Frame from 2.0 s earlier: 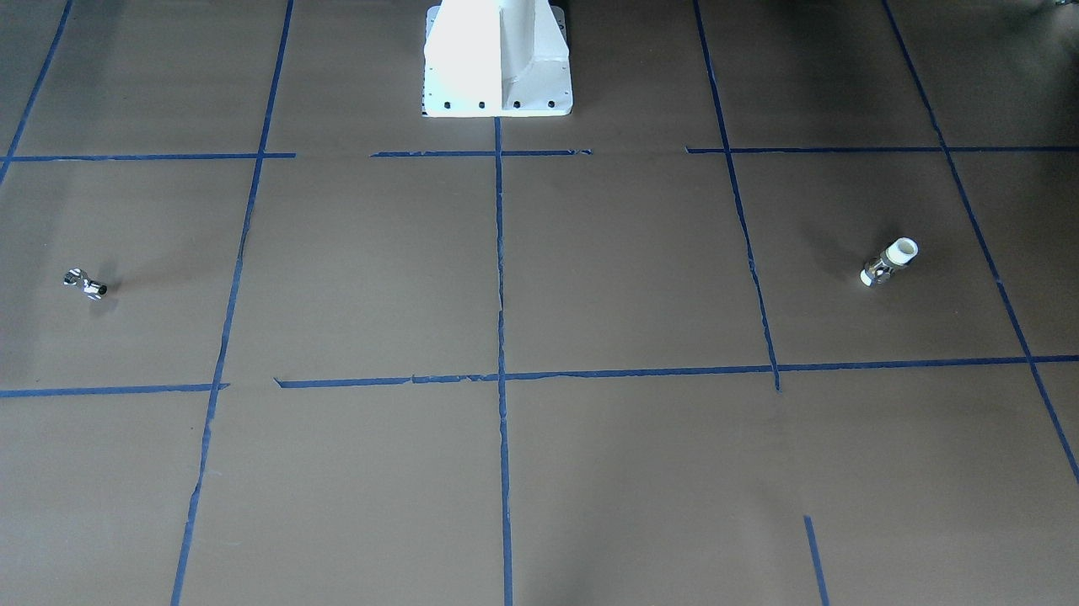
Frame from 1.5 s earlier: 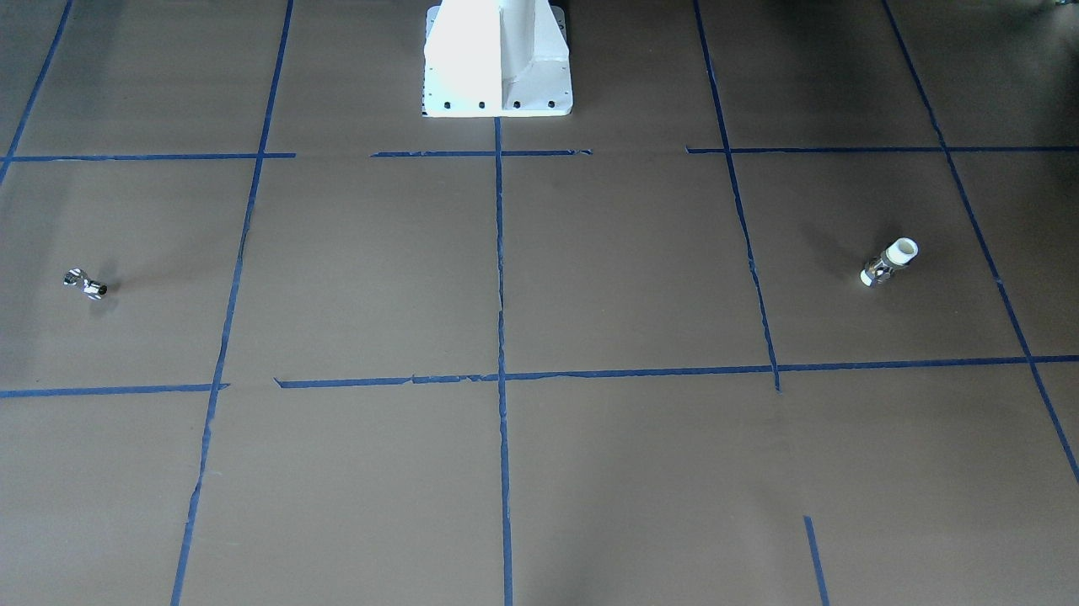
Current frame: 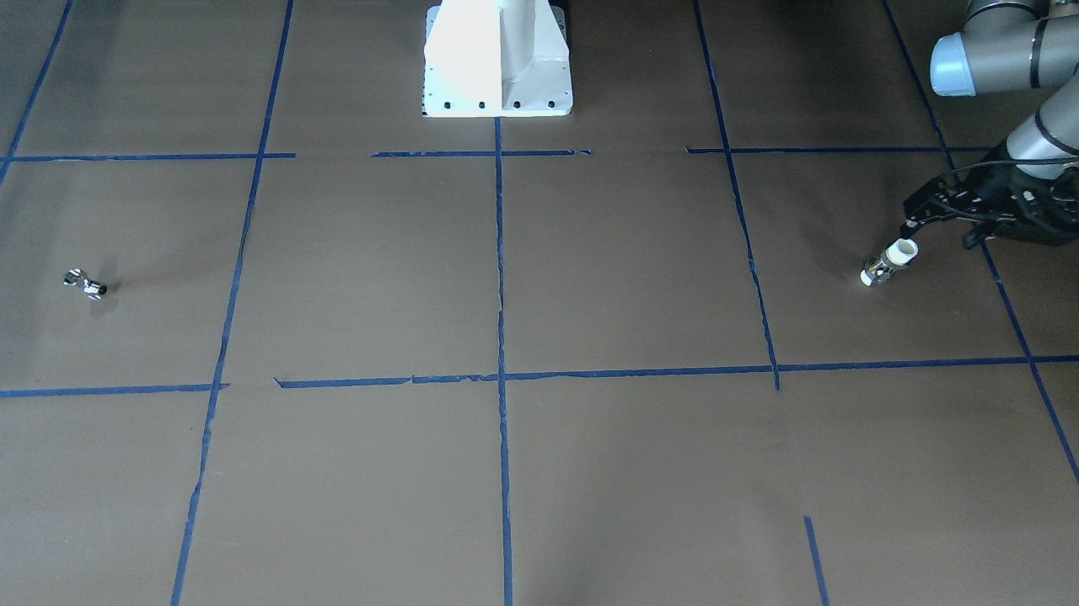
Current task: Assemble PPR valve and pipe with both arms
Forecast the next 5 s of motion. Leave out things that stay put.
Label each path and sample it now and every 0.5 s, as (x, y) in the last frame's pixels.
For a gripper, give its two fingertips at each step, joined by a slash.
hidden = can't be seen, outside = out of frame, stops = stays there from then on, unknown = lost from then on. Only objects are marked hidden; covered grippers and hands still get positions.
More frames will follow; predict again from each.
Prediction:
white PPR pipe fitting with metal body: (888, 263) (888, 263) (888, 263) (887, 263) (886, 264) (853, 266) (755, 273) (658, 279) (580, 278) (538, 265) (497, 251)
robot's left gripper: (965, 243)/(907, 234) (934, 248)/(876, 241) (930, 251)/(873, 244) (928, 258)/(871, 251) (914, 262)/(876, 257) (900, 263)/(871, 258) (859, 283)/(829, 279) (723, 285)/(691, 283) (564, 277)/(534, 274) (513, 255)/(484, 252) (512, 252)/(484, 248)

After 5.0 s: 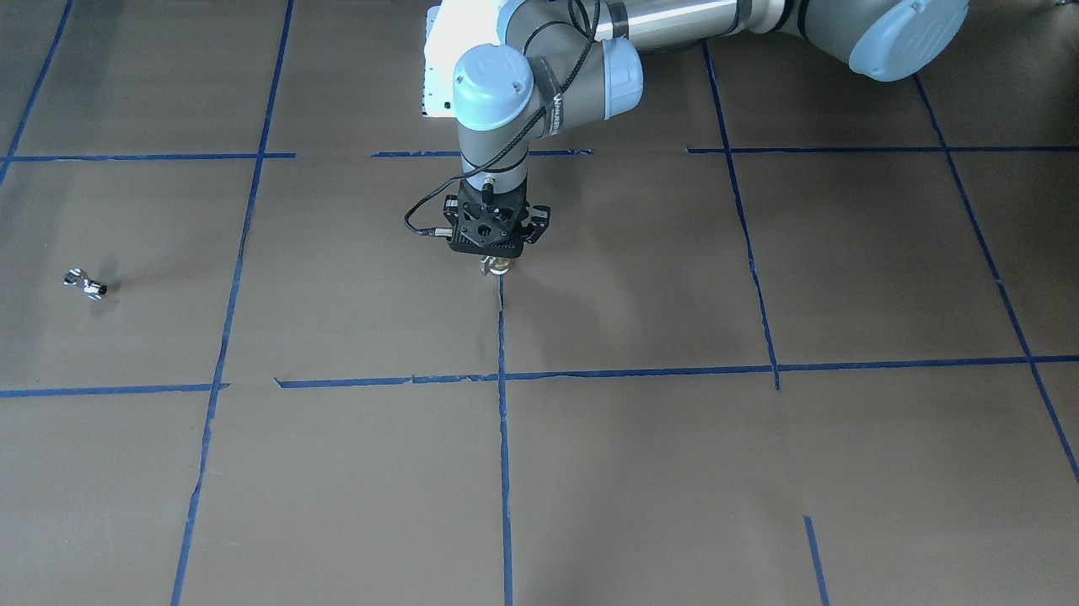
robot's left gripper: (512, 252)/(484, 248) (515, 252)/(481, 248) (533, 245)/(472, 237) (645, 242)/(580, 232) (858, 271)/(790, 253) outside/(1021, 206) outside/(1075, 156) stops
robot's right gripper: outside outside outside outside outside outside outside (46, 277)/outside (89, 271)/(24, 295) (96, 274)/(37, 294) (98, 278)/(52, 295)

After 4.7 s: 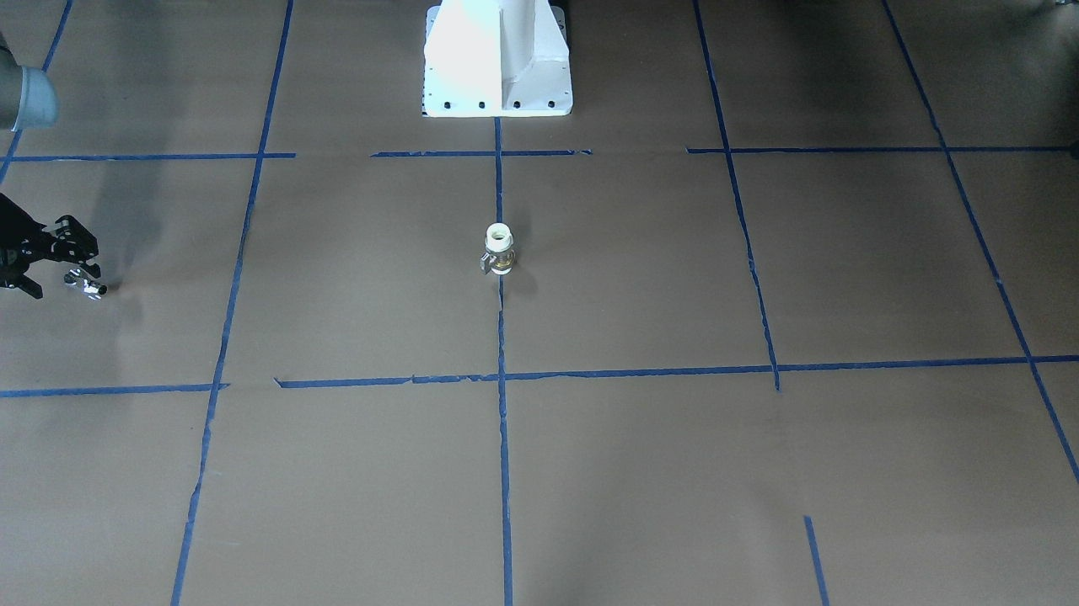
small chrome valve: (84, 283) (83, 284) (120, 282) (176, 278) (233, 274) (364, 245) (496, 215) stops
robot's right gripper: (98, 275)/(43, 295) (97, 278)/(55, 293) (89, 279)/(70, 286) (107, 268)/(86, 275) (242, 271)/(219, 275) (402, 228)/(381, 230) (498, 213)/(477, 213) (511, 213)/(491, 212) stops

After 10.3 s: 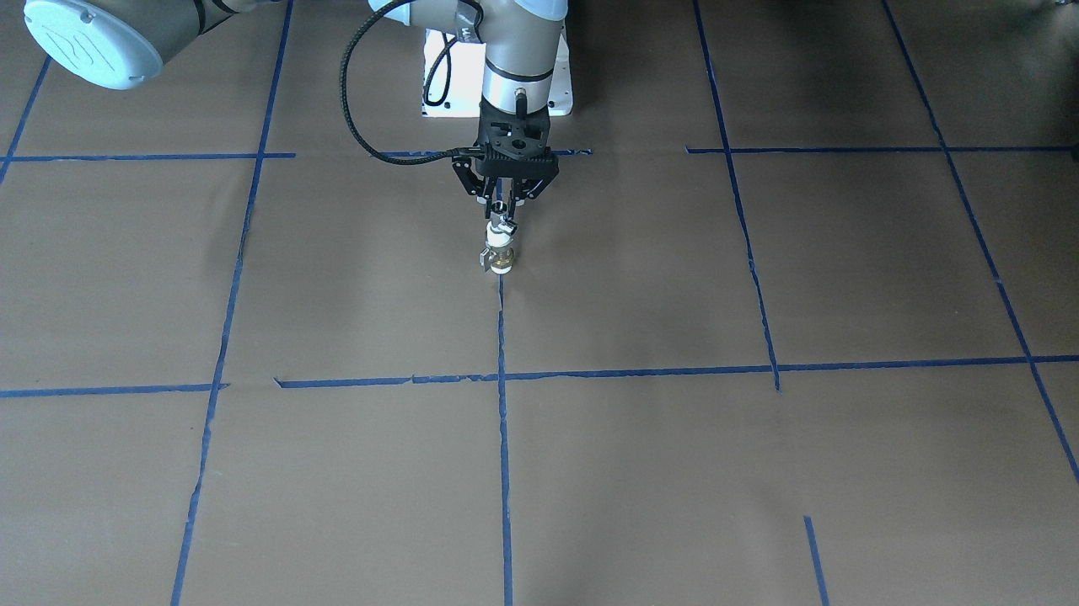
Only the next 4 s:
robot's right gripper: (509, 216)/(490, 215) (512, 218)/(493, 217) (514, 218)/(488, 218) (532, 212)/(471, 211) (489, 242)/(420, 245) (275, 321)/(193, 339) outside outside outside

